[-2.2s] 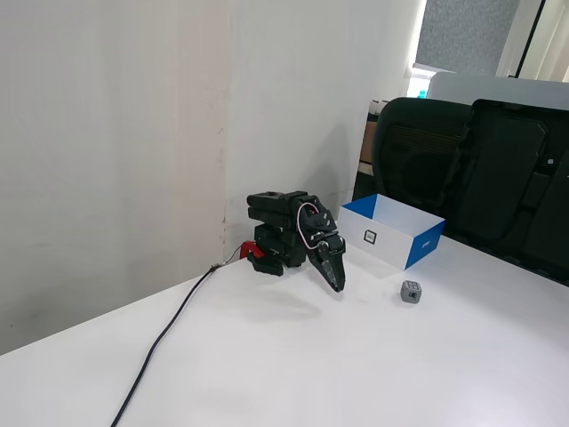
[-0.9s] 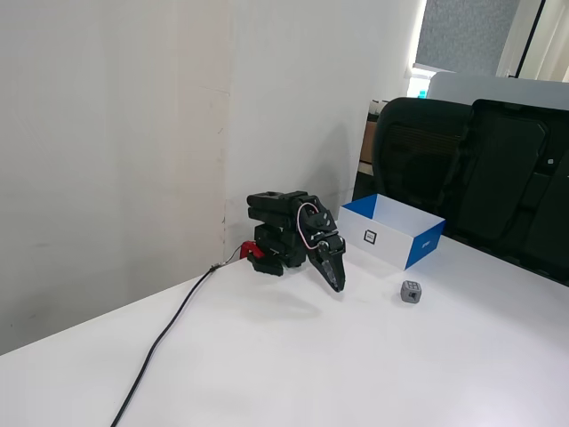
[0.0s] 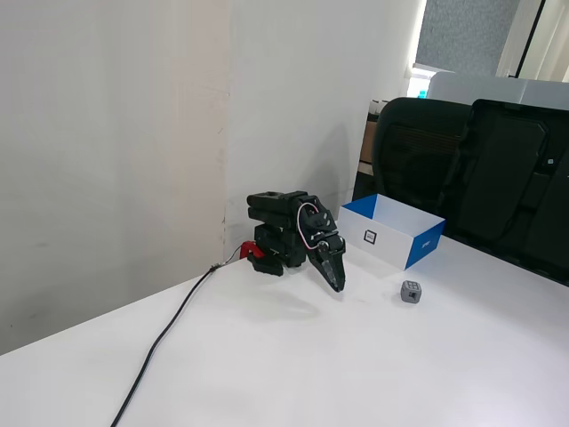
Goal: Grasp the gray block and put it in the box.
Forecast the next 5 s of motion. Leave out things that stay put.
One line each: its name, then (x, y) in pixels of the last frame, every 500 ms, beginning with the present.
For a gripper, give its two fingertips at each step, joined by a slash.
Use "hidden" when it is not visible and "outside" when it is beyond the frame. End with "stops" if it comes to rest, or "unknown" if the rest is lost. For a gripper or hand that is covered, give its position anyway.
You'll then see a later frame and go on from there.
gripper: (338, 292)/(341, 290) (340, 291)/(344, 289) (346, 288)/(350, 286) (352, 277)/(357, 274) (373, 263)/(379, 262) (381, 265)/(394, 264) (390, 267)/(410, 267) (398, 269)/(423, 270) (398, 274)/(425, 275) (399, 279)/(428, 281) (399, 285)/(425, 287)

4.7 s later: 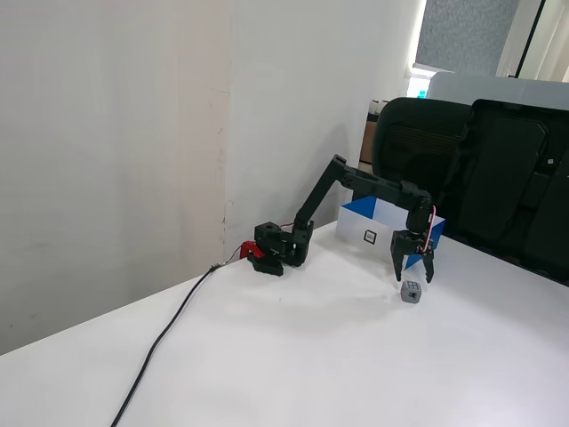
gray block: (411, 292) (409, 291) (410, 288) (425, 275) (429, 248) (427, 216) (408, 196) (389, 185) hidden hidden hidden
gripper: (399, 281)/(429, 283) (398, 288)/(423, 290) (400, 290)/(421, 293) (415, 277)/(436, 279) (420, 251)/(438, 250) (419, 222)/(435, 215) (401, 202)/(414, 197) (383, 191)/(397, 186) (384, 195)/(400, 185) (385, 197)/(402, 185) (405, 205)/(413, 201)

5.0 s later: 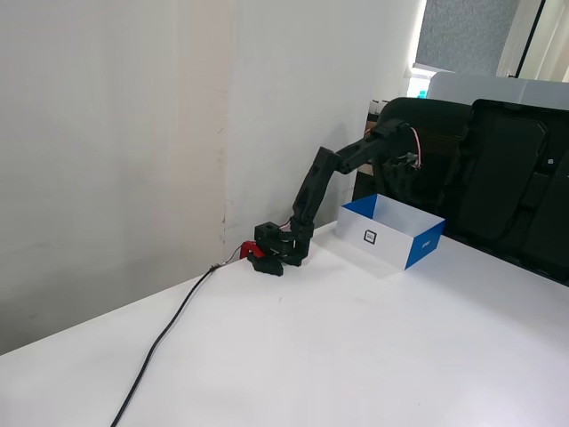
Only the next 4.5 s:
gripper: (405, 205)/(413, 201) (421, 220)/(426, 218) (401, 253)/(407, 251) (371, 269)/(376, 268) (352, 286)/(357, 285) (349, 287)/(354, 285) (346, 289)/(350, 286) stops

